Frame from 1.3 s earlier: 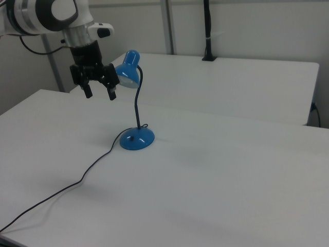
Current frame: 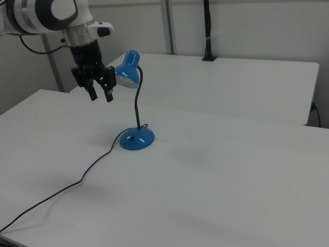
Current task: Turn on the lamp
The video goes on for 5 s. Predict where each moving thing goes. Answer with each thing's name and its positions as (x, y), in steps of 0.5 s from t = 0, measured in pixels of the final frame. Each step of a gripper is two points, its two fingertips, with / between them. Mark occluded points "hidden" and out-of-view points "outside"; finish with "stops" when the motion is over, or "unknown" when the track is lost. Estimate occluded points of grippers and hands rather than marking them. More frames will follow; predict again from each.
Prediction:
gripper: (110, 101)/(95, 99) (104, 103)/(103, 103) (103, 103)/(103, 103) (103, 104)/(103, 104) (104, 104)/(104, 104) (108, 109)/(108, 109) (111, 118)/(111, 118) (110, 125)/(110, 125) (120, 132)/(120, 132) (128, 134)/(128, 134) (131, 135)/(131, 135)

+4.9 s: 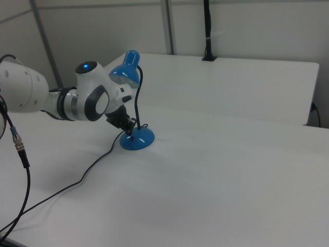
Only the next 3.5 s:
gripper: (130, 134)/(130, 134) (132, 137)/(132, 137) (134, 136)/(134, 136) (134, 138)/(134, 138) (124, 137)/(124, 137) (110, 121)/(110, 121) (104, 105)/(100, 104) (113, 100)/(93, 98)

